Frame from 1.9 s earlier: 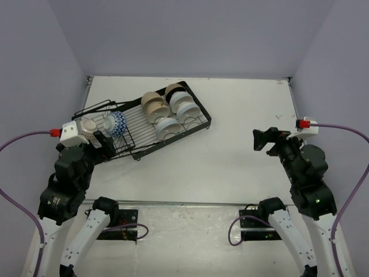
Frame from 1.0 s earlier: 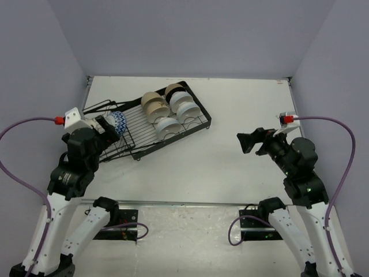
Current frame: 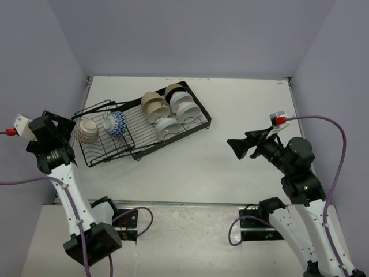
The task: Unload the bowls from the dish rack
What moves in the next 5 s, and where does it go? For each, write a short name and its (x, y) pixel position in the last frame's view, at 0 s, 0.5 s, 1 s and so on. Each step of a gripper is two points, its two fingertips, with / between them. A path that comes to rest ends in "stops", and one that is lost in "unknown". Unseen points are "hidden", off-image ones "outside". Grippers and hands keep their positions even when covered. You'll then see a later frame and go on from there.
brown patterned bowl: (86, 132) (87, 132) (87, 131) (89, 131) (92, 129) (93, 126) (93, 126) (94, 126) (94, 124) (93, 123) (84, 120)
robot's left gripper: (56, 144)/(66, 123) (69, 146)/(79, 128) (73, 139)/(84, 122) (76, 135)/(86, 119) (80, 132)/(89, 117) (83, 127)/(91, 114) (86, 125)/(92, 113) (89, 123)/(92, 116) (93, 117)/(93, 115) (91, 115)/(91, 113) (83, 109)/(83, 108)

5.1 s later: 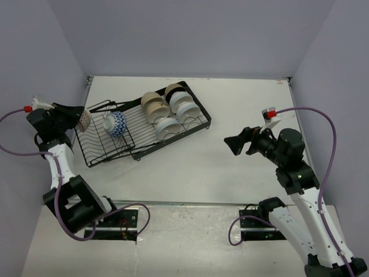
brown patterned bowl: (82, 119) (110, 86) (182, 119) (198, 148) (200, 148) (203, 144) (219, 128) (230, 116) (232, 112) stops
robot's left gripper: (82, 109)/(83, 108) (119, 82)/(121, 82) (193, 139)/(194, 141) (201, 163)/(202, 165) (207, 165)/(208, 166) (206, 149)/(211, 169) (189, 123)/(208, 140) (130, 114)/(156, 113) (117, 116)/(143, 113) (99, 118)/(121, 109) (59, 127)/(83, 115)
robot's right gripper: (225, 138)/(242, 133) (231, 134)/(248, 131) (234, 111)/(254, 111) (211, 144)/(225, 138) (211, 150)/(212, 149) (213, 146)/(213, 145) (239, 125)/(239, 125) (245, 119)/(245, 119) (237, 111)/(250, 120) (216, 103)/(228, 104) (143, 112)/(151, 113)

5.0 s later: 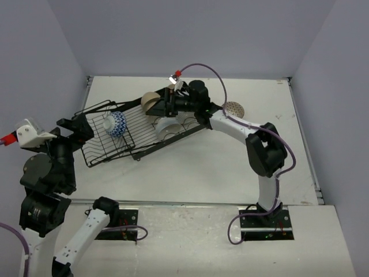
blue zigzag bowl with red inside: (115, 123) (115, 123) (115, 123) (115, 123) (115, 123) (115, 123) (115, 123) (114, 124) (112, 127) (109, 131) (108, 129)
robot's left gripper: (60, 126)/(83, 113) (71, 131)/(95, 122) (70, 133)/(94, 125) (69, 134)/(94, 126) stops
robot's right gripper: (146, 113)/(154, 114) (125, 110)/(135, 112) (123, 116)/(131, 119) (120, 117)/(127, 122) (119, 118)/(125, 122) (117, 119)/(122, 124) (117, 119)/(121, 125) (118, 121)/(119, 124) (115, 122)/(116, 124) (112, 126)/(112, 126) (113, 126)/(113, 126)

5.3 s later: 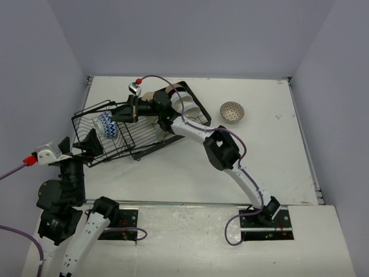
blue zigzag bowl with red inside: (107, 125) (119, 110) (186, 104) (234, 103) (243, 108) (239, 108) (235, 111) stops
robot's left gripper: (69, 136)/(93, 128) (68, 136)/(92, 127) (69, 135)/(93, 127) (69, 135)/(93, 127) (69, 136)/(93, 128) (69, 137)/(93, 129) (69, 137)/(93, 129) (71, 137)/(94, 129) (71, 137)/(94, 129) (78, 131)/(102, 125) (128, 123)/(151, 126)
robot's right gripper: (111, 120)/(111, 120) (126, 104)/(126, 104) (196, 86)/(196, 86) (240, 100)/(240, 100) (239, 101)/(239, 101) (231, 106)/(231, 106) (227, 108)/(227, 108) (226, 112)/(226, 112) (224, 113)/(231, 111) (216, 109)/(227, 107) (205, 118)/(218, 123)

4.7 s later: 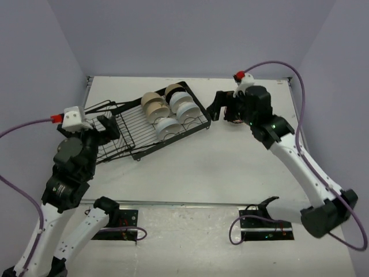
white bowl: (168, 128) (168, 128) (168, 128) (167, 128) (166, 128) (166, 128) (162, 128) (167, 131) (194, 137) (221, 144) (239, 146)
robot's left gripper: (90, 121)/(114, 116) (138, 121)/(162, 126) (103, 127)/(129, 125) stops
robot's right gripper: (208, 109)/(227, 107) (202, 120)/(211, 128) (171, 116)/(175, 128) (167, 118)/(170, 126) (161, 122)/(161, 124) (162, 120)/(162, 121) (158, 122)/(158, 122) (152, 124)/(152, 125) (168, 107)/(168, 107) (218, 146)/(219, 146) (227, 150)/(228, 150)

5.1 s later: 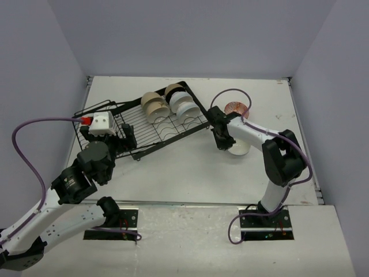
white bowl: (189, 113) (189, 113) (189, 113) (189, 113) (188, 113) (187, 111) (186, 112) (184, 113) (183, 104) (211, 96) (239, 129)
robot's left gripper: (106, 127)/(132, 126) (110, 126)/(136, 126) (126, 127)/(150, 131) (110, 130)/(135, 131) (113, 127)/(137, 128) (116, 127)/(141, 129) stops
robot's right gripper: (226, 149)/(227, 149) (221, 144)/(232, 142) (204, 114)/(220, 119) (188, 107)/(194, 118) (185, 102)/(187, 109) (183, 104)/(184, 104) (184, 105)/(184, 105) (181, 107)/(181, 108) (179, 101)/(179, 101) (197, 86)/(198, 86) (229, 135)/(230, 135)

